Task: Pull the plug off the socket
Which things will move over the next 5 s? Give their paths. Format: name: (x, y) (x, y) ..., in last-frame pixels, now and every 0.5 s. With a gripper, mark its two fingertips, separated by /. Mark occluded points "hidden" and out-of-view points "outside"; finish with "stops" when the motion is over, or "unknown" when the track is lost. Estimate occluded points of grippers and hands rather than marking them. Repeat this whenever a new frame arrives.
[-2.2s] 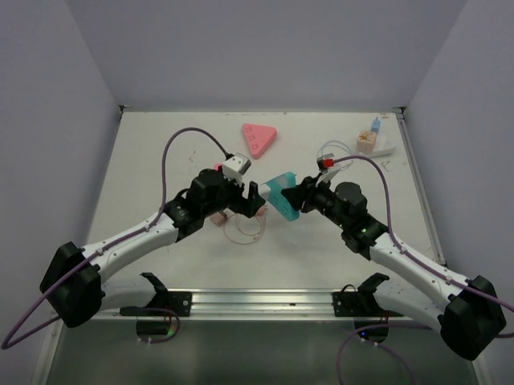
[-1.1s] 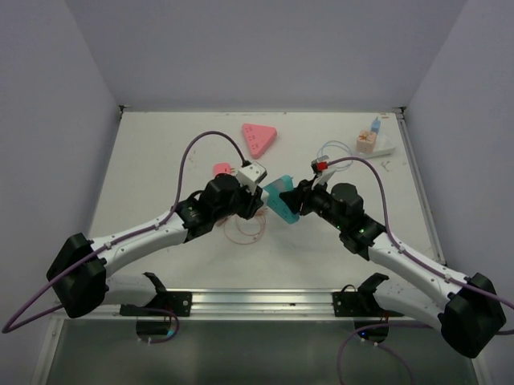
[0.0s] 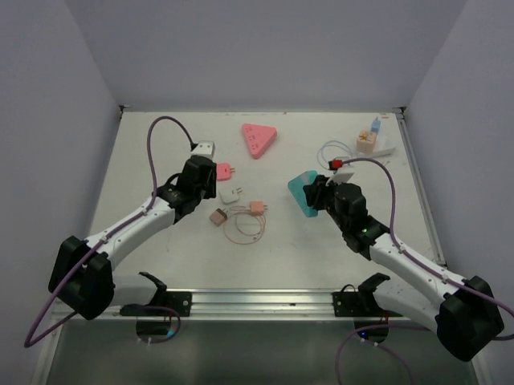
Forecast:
teal triangular power socket: (304, 192) (300, 192) (300, 190) (297, 174) (287, 151) (282, 149) (284, 154) stops
robot's left gripper: (204, 184)/(213, 185) (199, 193)/(208, 192) (189, 194)/(212, 190) (175, 152)/(204, 146) (163, 161)/(195, 160) (157, 159)/(189, 158) stops
robot's right gripper: (305, 186)/(313, 185) (302, 187)/(310, 186) (302, 187)/(310, 187) (303, 166)/(310, 168) (289, 144)/(294, 147) (288, 140)/(297, 147) (304, 141)/(320, 150) (362, 132)/(378, 151) (374, 147)/(380, 168) (381, 144)/(383, 166) (379, 142)/(379, 156)

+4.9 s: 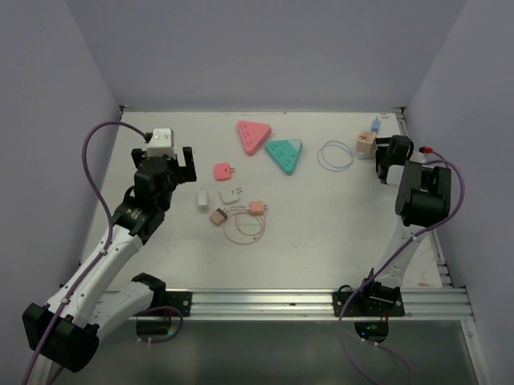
white triangular power socket: (377, 145) (374, 144) (373, 148) (331, 163) (298, 188) (292, 186) (291, 189) (290, 190) (288, 191) (282, 194) (280, 195)
peach cube plug adapter: (366, 142) (362, 139) (360, 144) (319, 165) (287, 196) (283, 198) (280, 204) (278, 209) stops
blue charger plug with cable: (376, 125) (374, 125) (377, 132) (328, 145) (284, 172) (275, 172) hidden (265, 181) (261, 184) (258, 188) (256, 189)
robot's left gripper: (157, 159)/(189, 158) (157, 160)/(189, 159) (157, 159)/(189, 159) (171, 159)/(202, 162) (228, 179)/(252, 186) (261, 196)/(284, 206) (264, 192)/(283, 213) (270, 202)/(282, 220) (270, 204)/(281, 219) stops
robot's right gripper: (380, 140)/(380, 158) (377, 144)/(377, 152) (376, 149)/(379, 156) (343, 164)/(349, 168) (301, 188)/(308, 188) (295, 189)/(301, 189) (291, 194)/(297, 193) (289, 196)/(294, 195) (285, 198)/(292, 196) (277, 198)/(287, 195) (277, 195)/(282, 194)

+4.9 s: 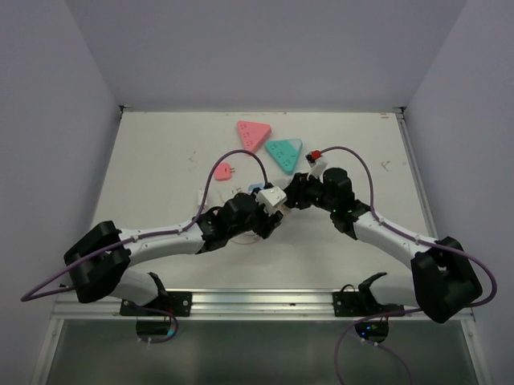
white triangular power socket: (280, 195) (278, 196) (309, 198) (310, 194) (298, 200) (295, 201) (292, 202) (291, 202) (285, 203) (308, 198) (305, 195)
peach cube plug adapter: (275, 213) (275, 213) (262, 211) hidden hidden (239, 229) stops
blue charger plug with cable: (256, 189) (251, 191) (294, 189) (296, 183) (280, 191) (275, 196) (273, 195) (272, 195) hidden (255, 200) hidden
robot's left gripper: (269, 208)/(280, 222) (265, 209)/(277, 223) (256, 208)/(268, 222) (238, 209)/(253, 218) (232, 216)/(247, 223) (229, 199)/(253, 210) (258, 184)/(279, 199) (261, 198)/(274, 209) (259, 199)/(269, 208) (247, 198)/(258, 207) (243, 204)/(254, 209)
robot's right gripper: (276, 196)/(283, 194) (276, 195)/(282, 193) (307, 193)/(315, 192) (311, 189)/(318, 189) (297, 196)/(304, 194) (293, 199)/(299, 196) (287, 200)/(293, 197) (285, 202)/(291, 198) (284, 201)/(290, 197) (308, 195)/(316, 193) (305, 191)/(312, 189)

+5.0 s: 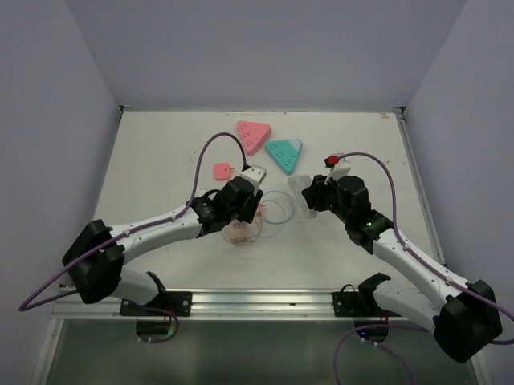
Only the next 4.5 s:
white triangular power socket: (304, 195) (311, 190) (322, 180) (317, 166) (324, 164) stops
robot's left gripper: (243, 203)/(255, 208) (242, 194)/(257, 199) (229, 177)/(256, 184) (163, 153)/(197, 151) (148, 171)/(182, 168) (145, 170)/(178, 166) (143, 170)/(177, 166) (132, 155)/(169, 149) (91, 160)/(131, 150) (81, 173)/(119, 160)
robot's right gripper: (304, 191)/(312, 189) (319, 190)/(327, 190) (327, 185)/(334, 187) (320, 162)/(325, 164) (322, 159)/(326, 163) (326, 155)/(337, 168) (358, 156)/(379, 172) (416, 123)/(449, 141) (413, 147)/(452, 158) (402, 150)/(441, 158)

